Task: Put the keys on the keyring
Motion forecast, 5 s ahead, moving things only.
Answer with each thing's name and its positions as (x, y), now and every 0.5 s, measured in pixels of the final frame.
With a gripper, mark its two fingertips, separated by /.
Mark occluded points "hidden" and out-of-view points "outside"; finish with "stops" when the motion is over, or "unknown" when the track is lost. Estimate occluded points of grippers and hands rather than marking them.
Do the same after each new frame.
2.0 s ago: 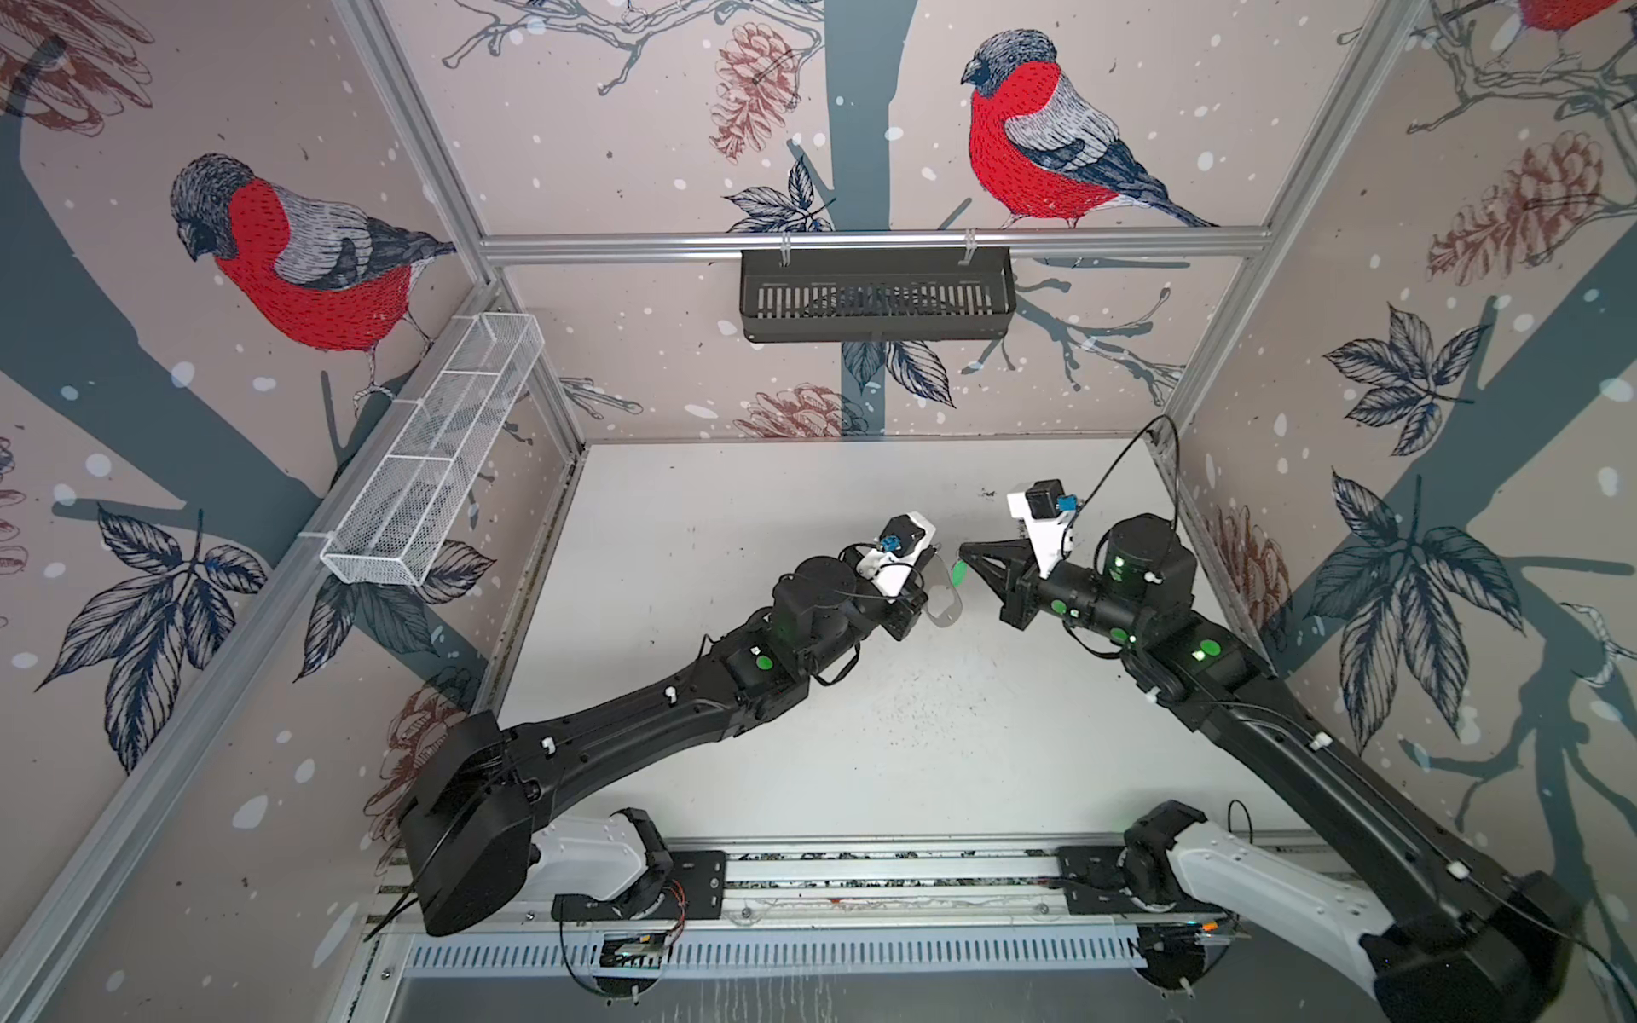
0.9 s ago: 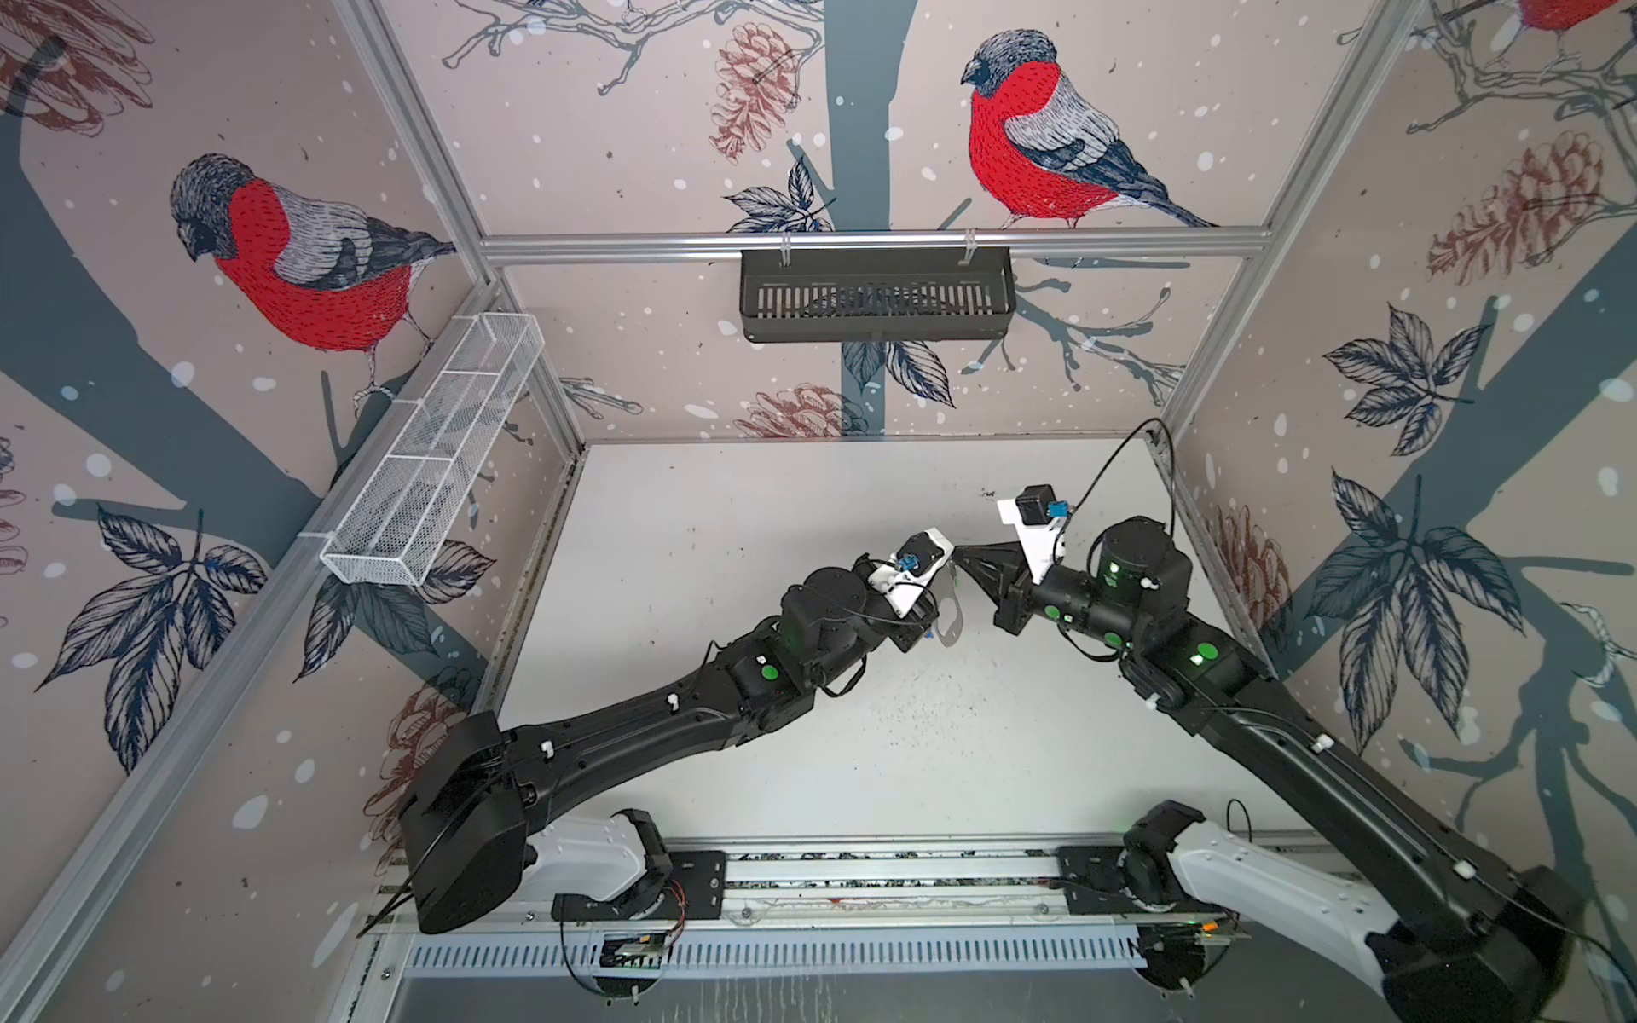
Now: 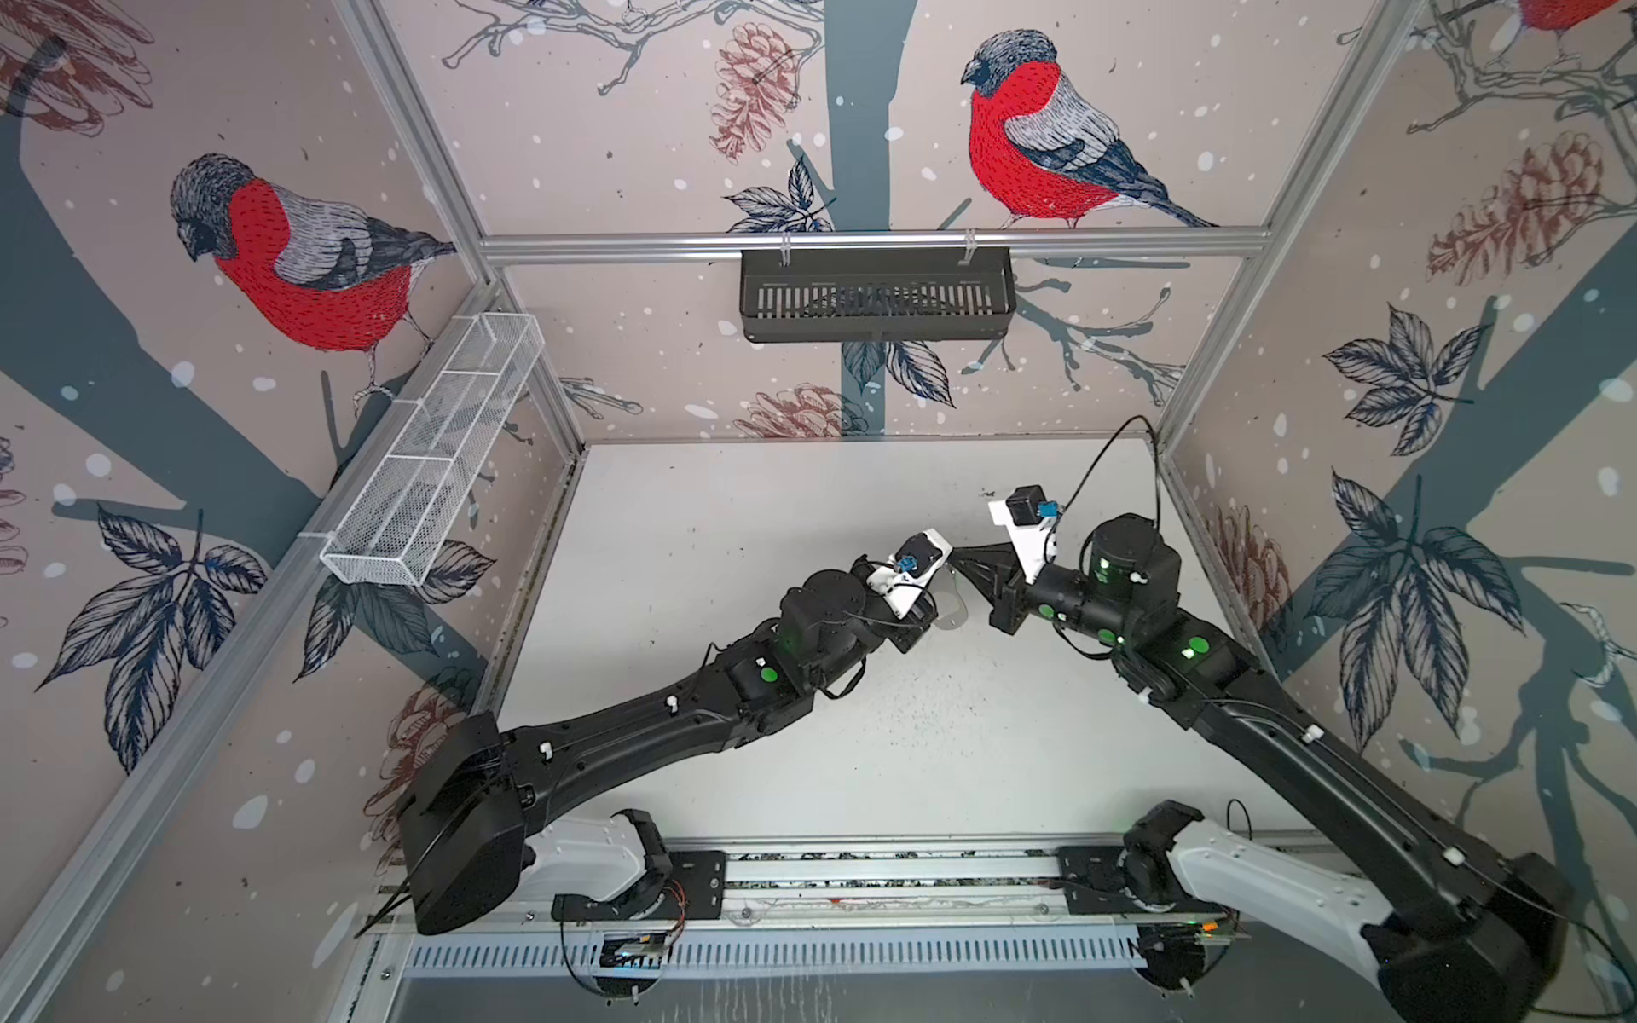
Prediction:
metal keyring with oval plate: (946, 596) (946, 604) (946, 606) (941, 610) (946, 611) (940, 618) (933, 613) (931, 597) (928, 591) (909, 586) (919, 604)
green-capped key: (949, 568) (954, 568) (950, 568) (945, 572) (951, 575) (951, 582) (949, 586) (934, 577) (923, 573) (909, 568) (917, 584)
blue-capped key: hidden hidden hidden hidden hidden (908, 627) (908, 623) (903, 610) (899, 607) (884, 600) (903, 627)
robot's left gripper: (942, 561)/(943, 562) (943, 562)/(943, 562) (940, 566)/(940, 566) (934, 576)/(934, 576) (940, 571)/(941, 571) (936, 573)/(937, 574) (931, 563)/(932, 564) (924, 554)/(925, 555) (925, 546)/(925, 547) (906, 533)/(906, 533) (915, 556)/(915, 557)
robot's right gripper: (949, 555)/(950, 555) (955, 550)/(956, 550) (955, 551)/(955, 551) (950, 561)/(950, 561) (958, 561)/(958, 560) (956, 567)/(957, 566) (957, 575)/(963, 568) (967, 558)/(989, 543) (971, 541)/(1002, 529) (974, 545)/(998, 531) (948, 567)/(957, 550)

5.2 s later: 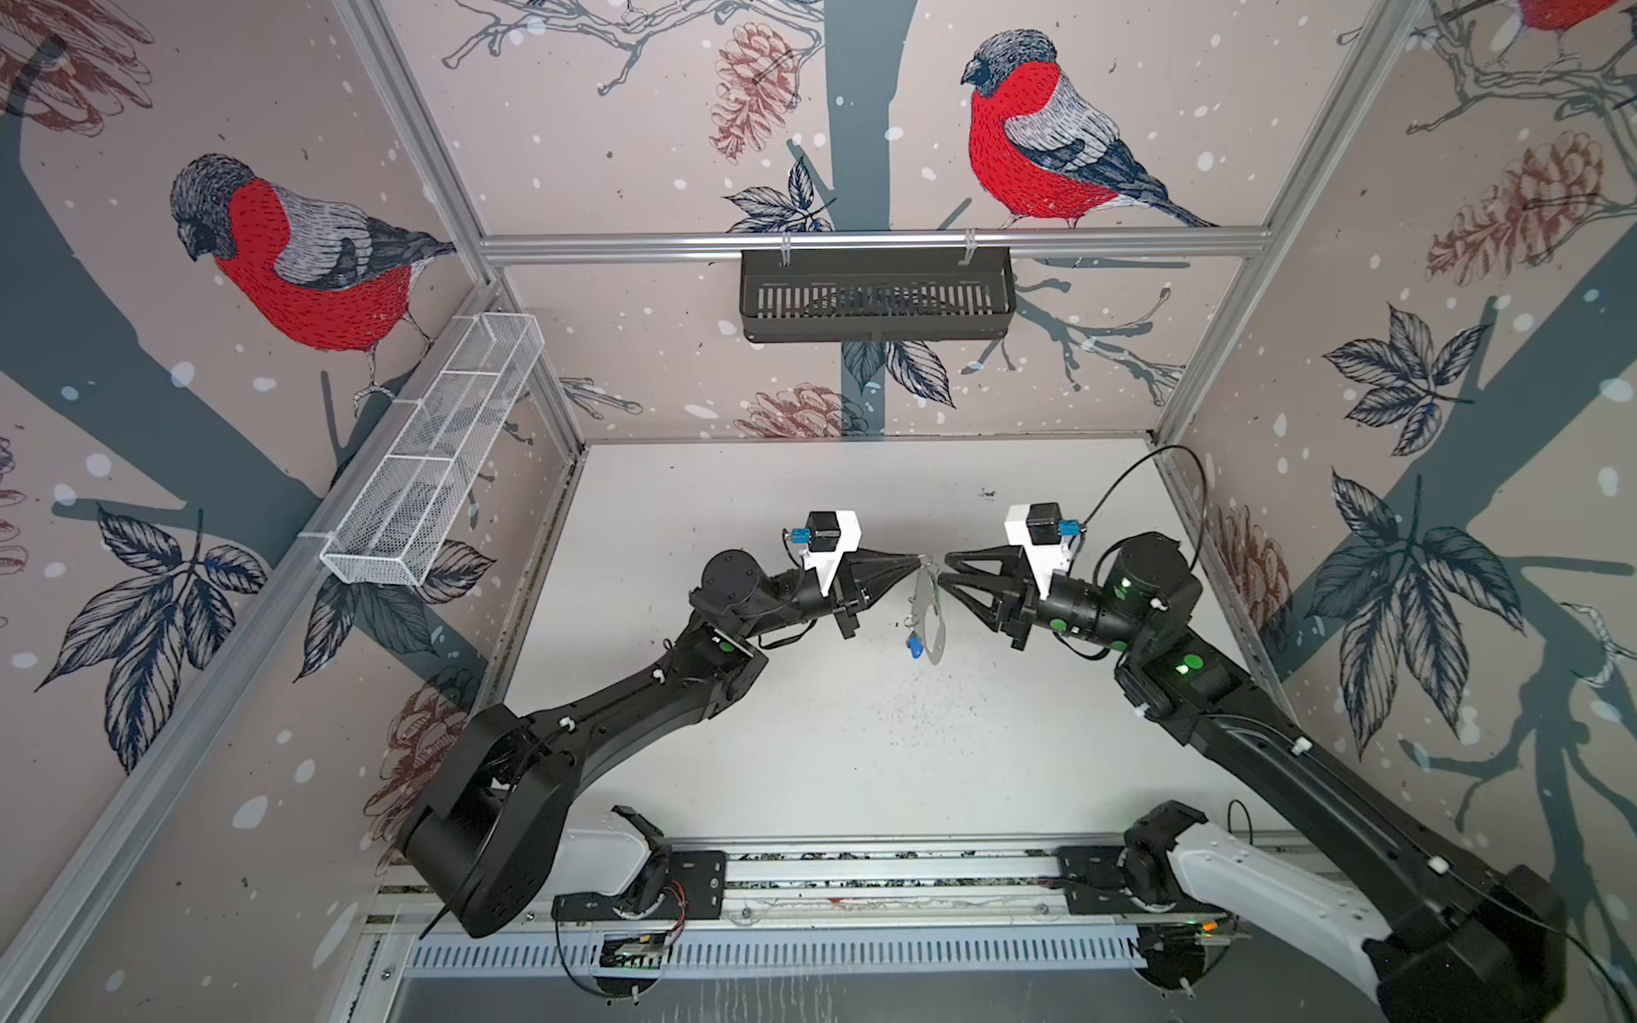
metal keyring with oval plate: (929, 614) (925, 604) (919, 606) (929, 603) (919, 591) (912, 606) (903, 589) (880, 589) (877, 599) (886, 601) (890, 607)
green-capped key: (923, 593) (928, 593) (924, 591) (929, 591) (931, 594) (929, 596) (917, 580) (893, 578) (887, 587) stops
blue-capped key: (916, 642) (914, 603) (919, 618) (921, 602) (921, 599) (923, 628) (911, 605) (876, 608) (883, 614) stops
robot's left gripper: (918, 559)/(918, 560) (922, 567)/(922, 568) (925, 571)/(925, 572) (929, 570)/(929, 571) (931, 559)/(931, 560) (913, 537)/(916, 558) (893, 487)/(904, 506) (878, 523)/(889, 542) (889, 540)/(898, 556) (890, 543)/(897, 556) (899, 554)/(899, 555)
robot's right gripper: (940, 577)/(947, 560) (925, 582)/(928, 572) (940, 577)/(946, 560) (934, 576)/(939, 562) (927, 568)/(928, 567) (927, 567)/(928, 565) (910, 546)/(911, 545) (889, 560)/(889, 559) stops

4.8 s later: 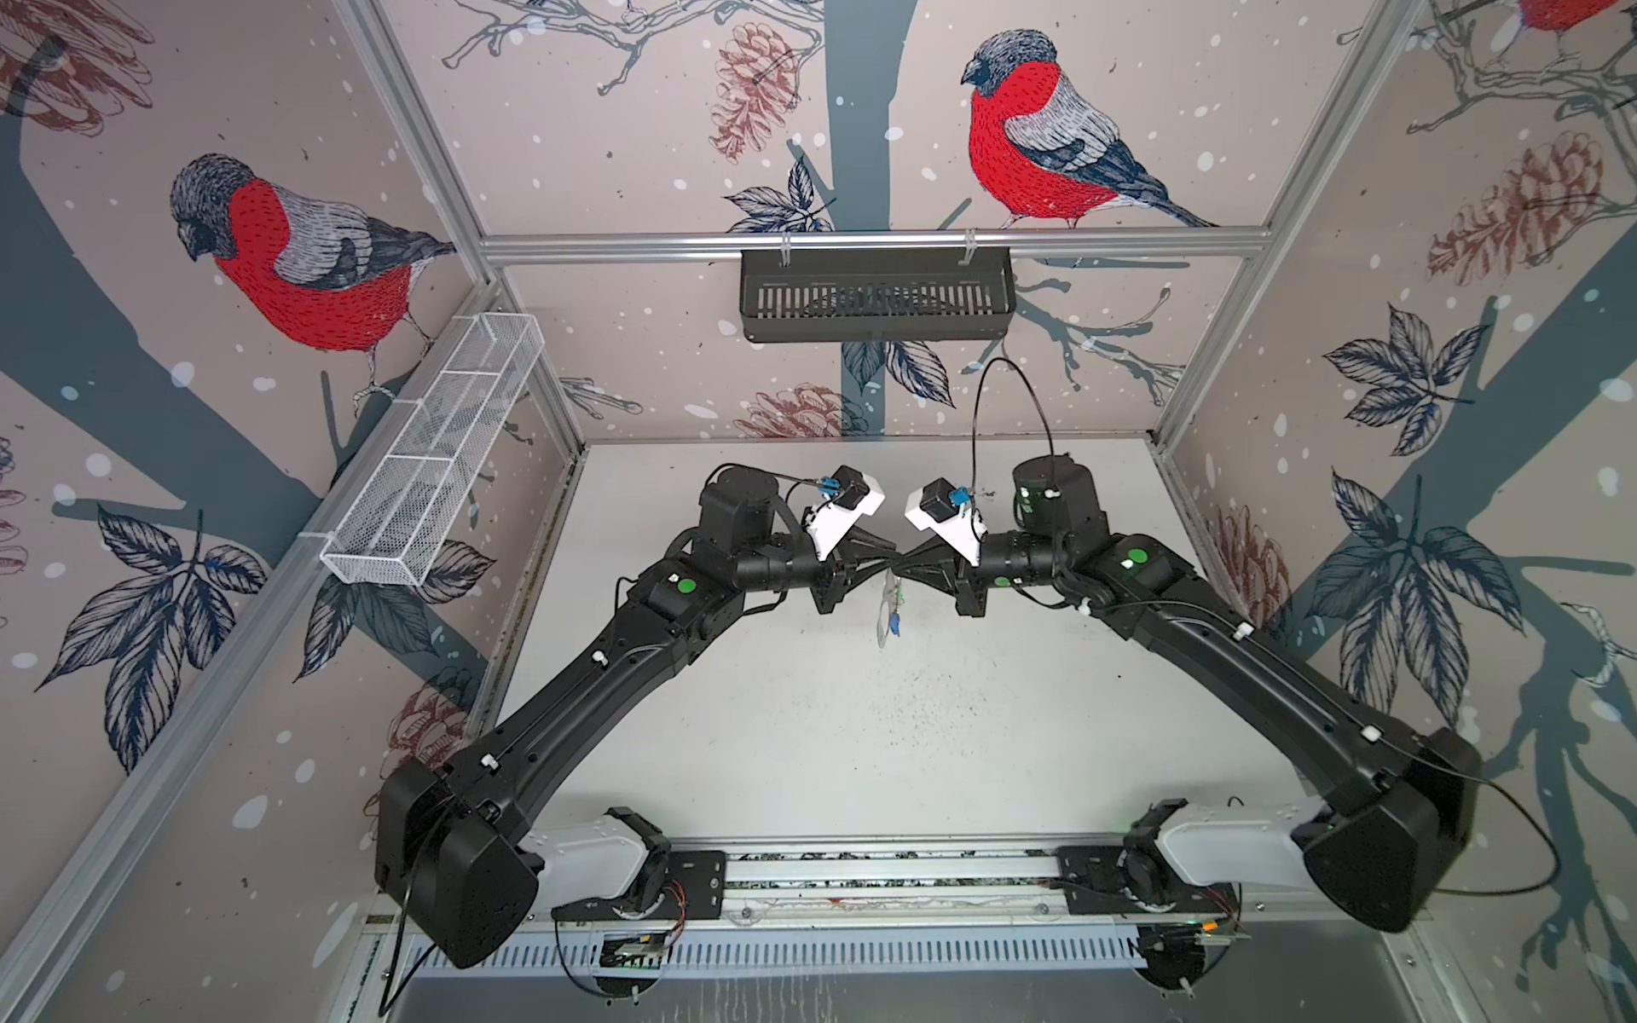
blue-capped key: (895, 621) (878, 613) (879, 617) (873, 609) (876, 607) (862, 602) (837, 611) (894, 599) (876, 610) (901, 643) (904, 624)
robot's right gripper: (893, 569)/(893, 568) (899, 570)/(899, 568) (904, 568)/(909, 550) (920, 561)/(932, 545) (905, 528)/(922, 515) (894, 545)/(913, 532) (876, 562)/(895, 547) (917, 544)/(932, 534) (921, 570)/(932, 556) (913, 580)/(920, 568) (907, 579)/(913, 569)

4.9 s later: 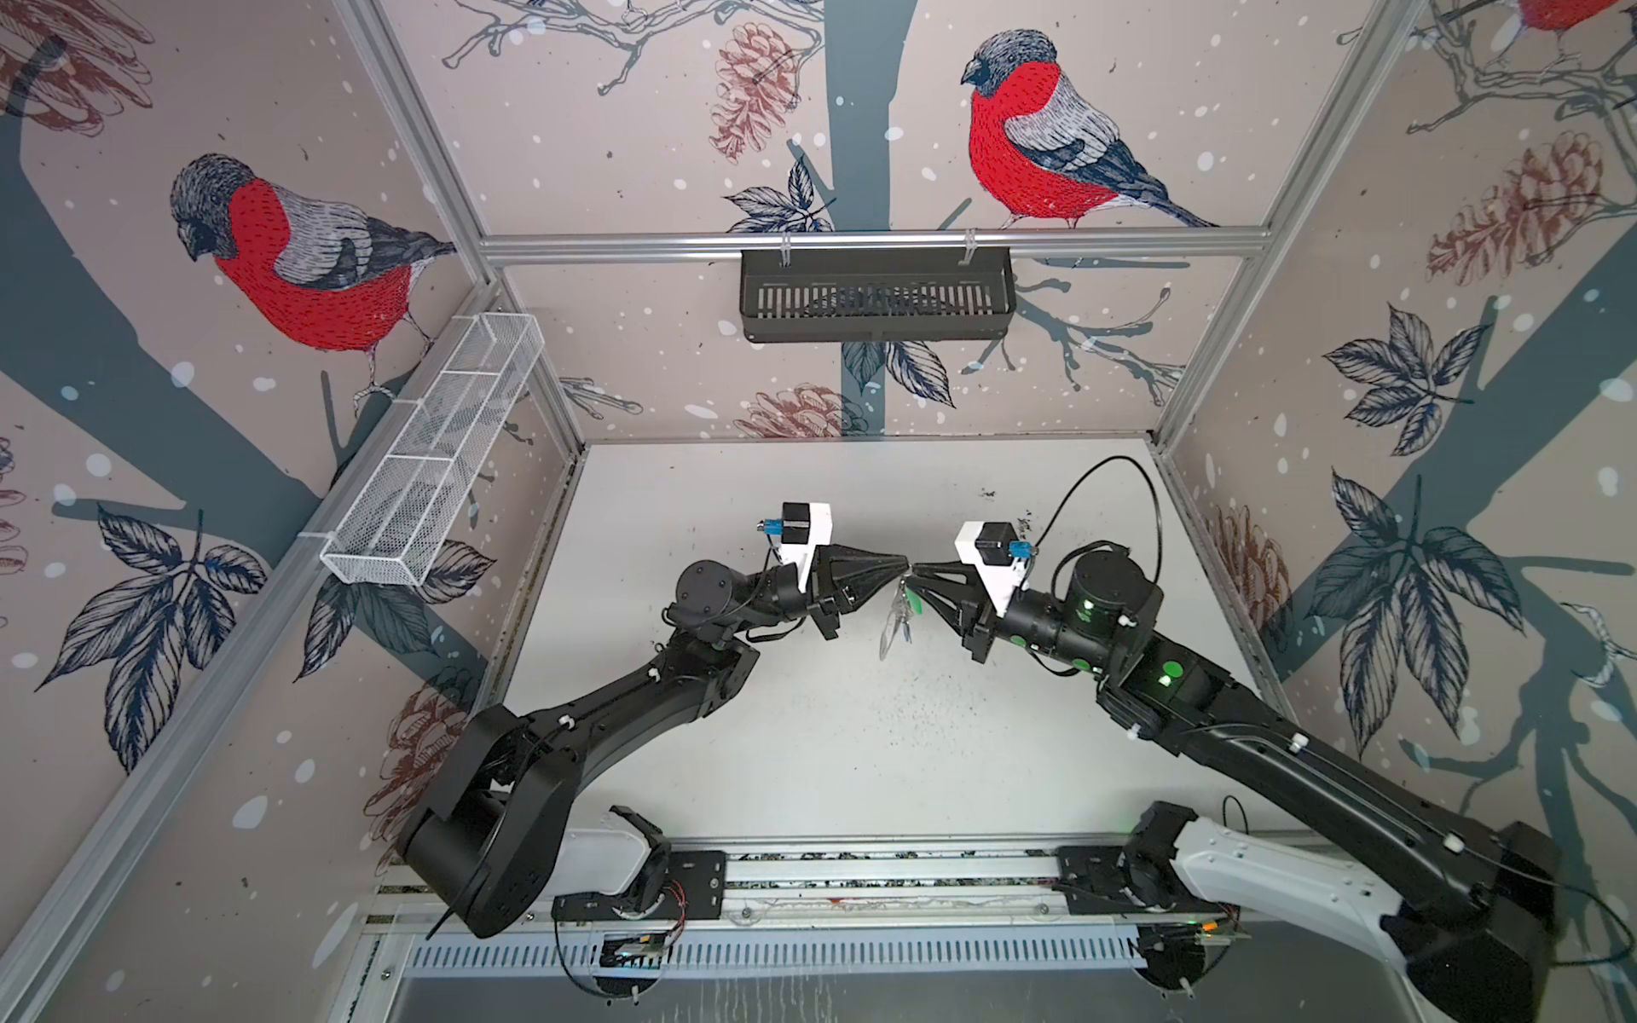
green-capped key: (913, 604) (913, 606) (906, 601) (901, 597) (896, 594) (886, 584) (883, 584) (886, 595) stops
blue-capped key: (905, 627) (898, 614) (901, 619) (901, 620) (893, 611) (879, 603) (872, 602) (882, 617) stops
robot's left gripper: (906, 561)/(906, 562) (906, 563)/(906, 564) (907, 563)/(907, 563) (907, 562)/(907, 563) (877, 532)/(883, 555) (846, 513)/(863, 535) (858, 538)/(872, 561) (868, 547)/(880, 572) (878, 561)/(883, 572) stops
robot's right gripper: (908, 581)/(914, 570) (905, 578)/(908, 573) (904, 578)/(909, 569) (905, 574)/(906, 573) (901, 567)/(902, 566) (881, 554)/(881, 553) (885, 561)/(885, 560) (884, 572)/(884, 570) stops

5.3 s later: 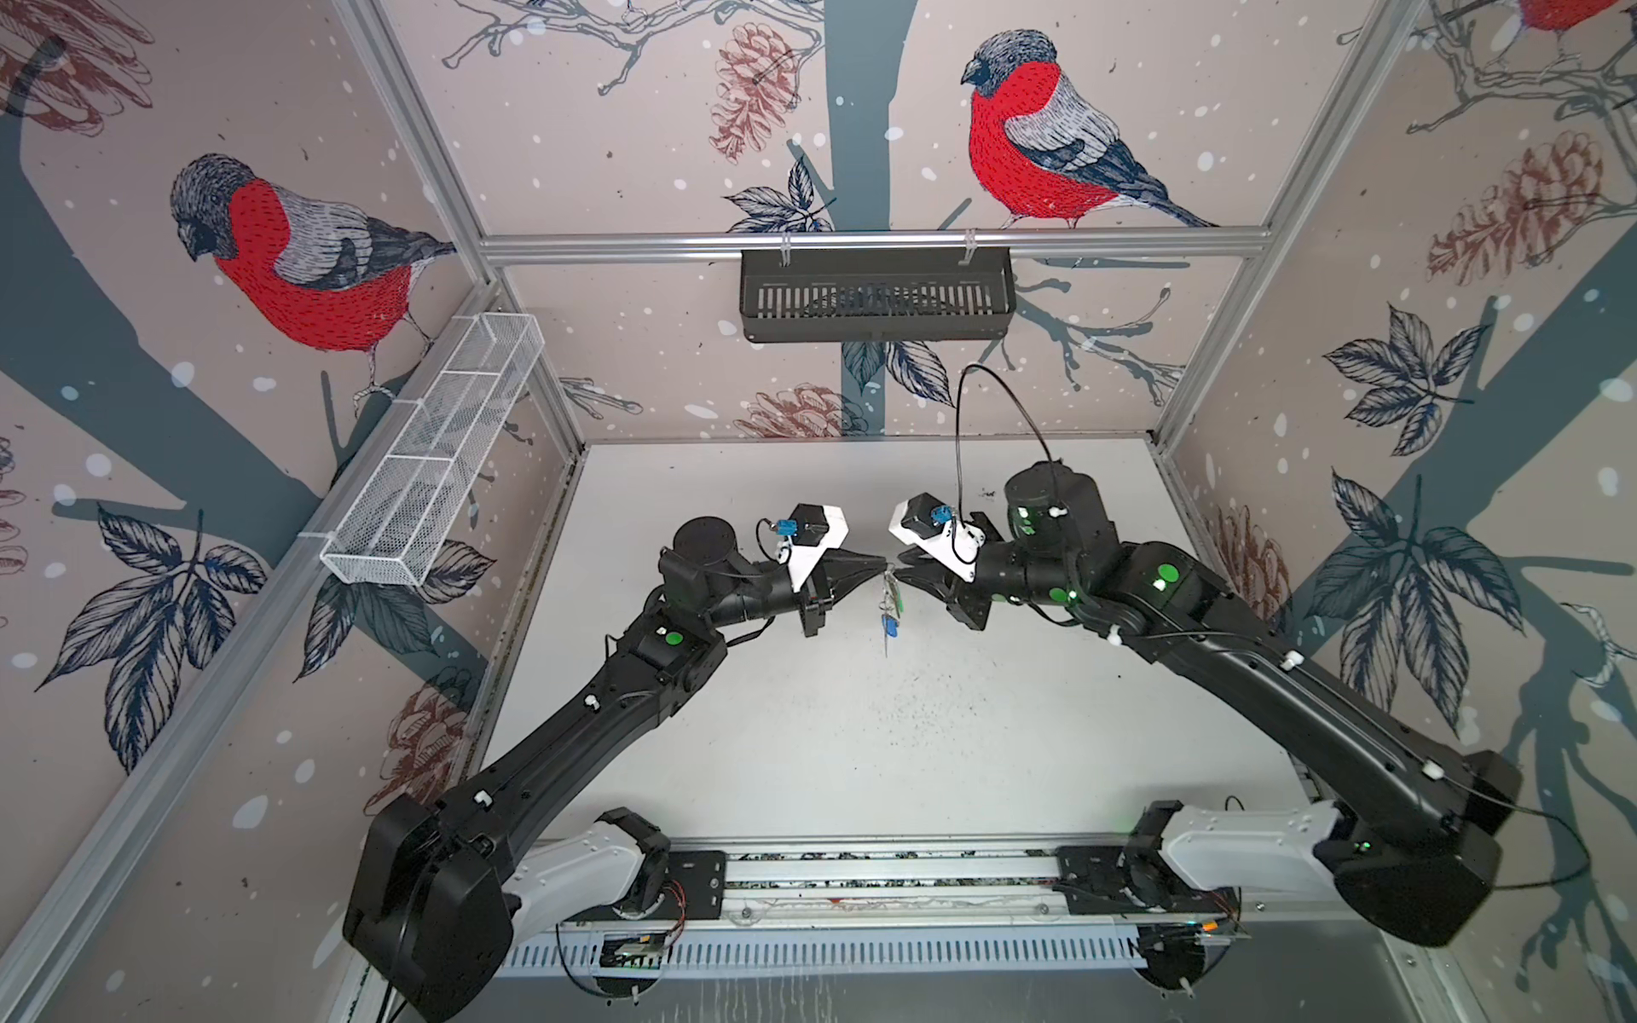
metal keyring with oval plate: (888, 609) (879, 589) (872, 579) (873, 582) (864, 577) (861, 570) (889, 591) (885, 597) (883, 614) (867, 614) (867, 609)
green-capped key: (893, 598) (885, 572) (876, 561) (874, 562) (872, 560) hidden (887, 574) (883, 581) (888, 598) (890, 613) (890, 611)
blue-capped key: (890, 627) (857, 603) (858, 602) (861, 599) (857, 588) hidden (901, 618) (857, 615) (882, 624) (878, 640) (886, 621)
robot's left gripper: (885, 563)/(886, 564) (877, 542)/(878, 543) (870, 529)/(870, 530) (872, 526)/(872, 527) (872, 528)/(873, 528) (871, 531)/(871, 531) (870, 540)/(871, 540) (881, 557)/(882, 557) stops
robot's right gripper: (896, 575)/(901, 561) (933, 557)/(956, 535) (902, 531)/(927, 518) (880, 536)/(905, 522) (866, 541)/(892, 527) (854, 545)/(881, 531) (909, 538)/(936, 525) (899, 559)/(912, 545) (889, 574)/(899, 559) (871, 598)/(880, 583) (878, 593)/(886, 581)

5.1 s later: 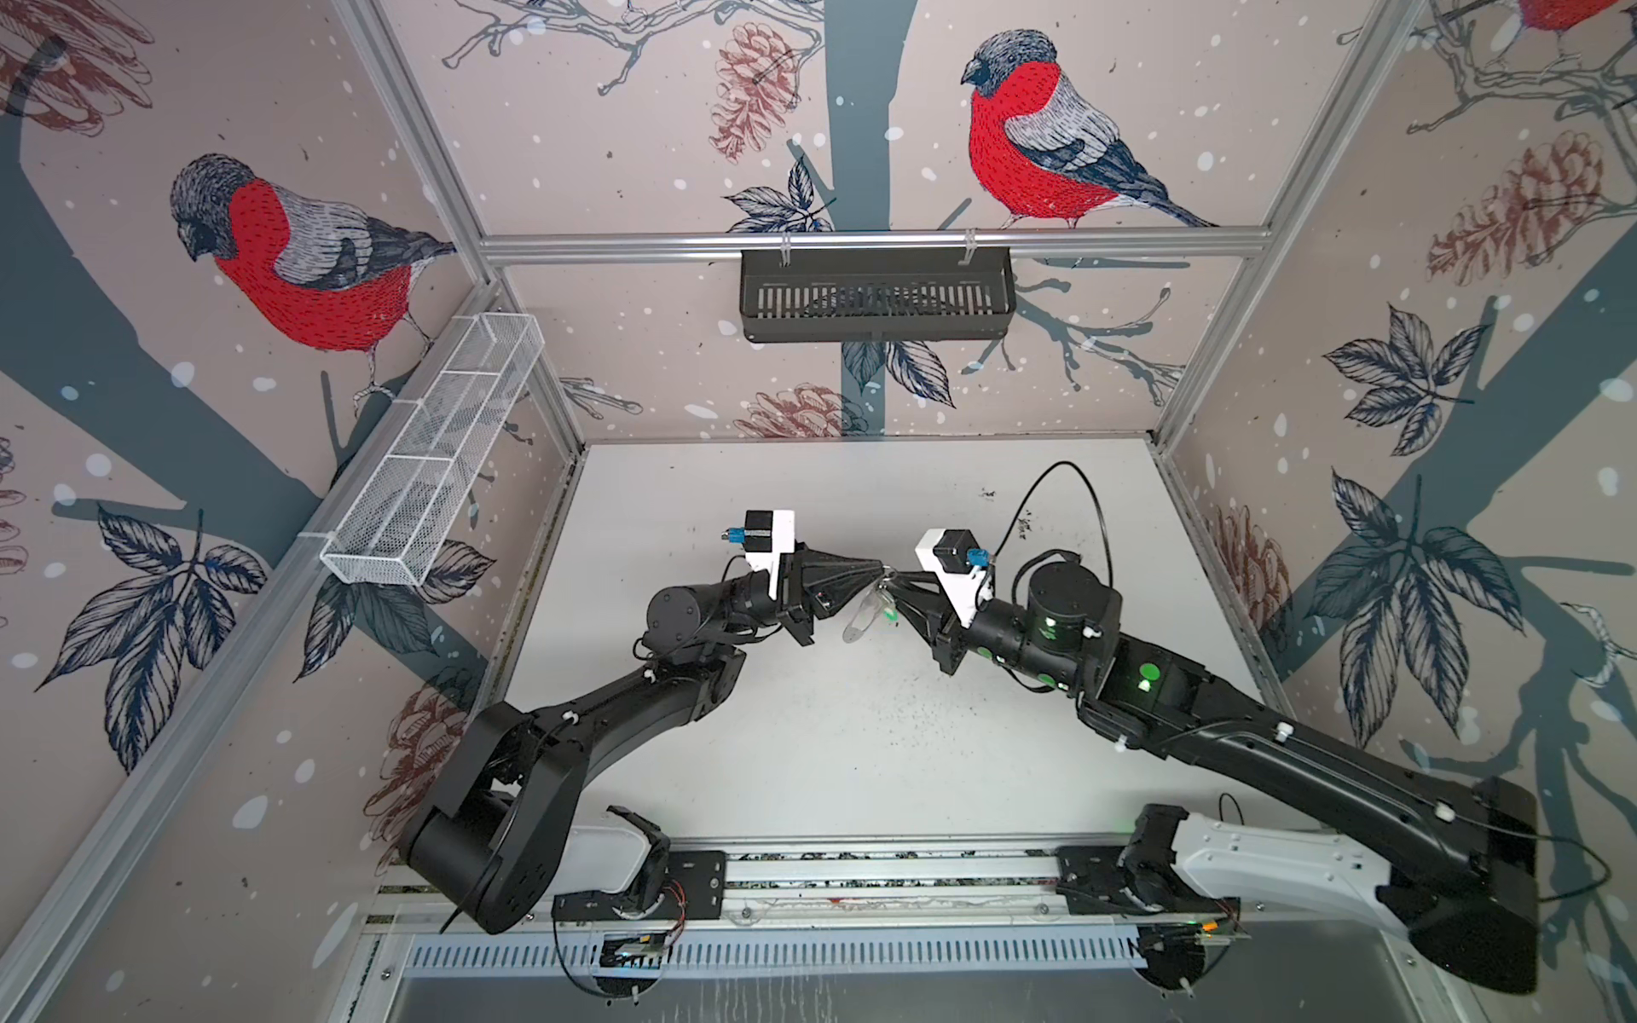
metal keyring with oval plate: (867, 609) (869, 604) (866, 608) (861, 612) (871, 619) (893, 611) (912, 574) (914, 541) (908, 536) (901, 536) (885, 532)
green-capped key: (890, 611) (881, 599) (884, 604) (888, 609) (883, 607) (899, 602) (922, 565) (933, 537) stops
blue-capped key: (888, 619) (842, 645) (858, 643) (879, 639) (871, 649) (887, 628) (916, 597) (930, 562) (930, 556) (925, 561) (916, 583)
robot's left gripper: (880, 566)/(880, 566) (880, 568)/(880, 569) (880, 571)/(880, 572) (883, 574)/(883, 574) (884, 568)/(884, 574) (873, 546)/(877, 575) (841, 538)/(858, 573) (845, 561)/(864, 594) (868, 558)/(888, 591) (880, 544)/(900, 576) (886, 548)/(896, 560)
robot's right gripper: (883, 590)/(890, 579) (906, 578)/(916, 566) (886, 589)/(895, 574) (886, 581)/(890, 575) (891, 574)/(892, 574) (908, 563)/(908, 562) (931, 526)/(931, 526) (937, 503)/(938, 502) (935, 488)/(936, 488) (921, 495)/(922, 494) (918, 498)/(918, 497)

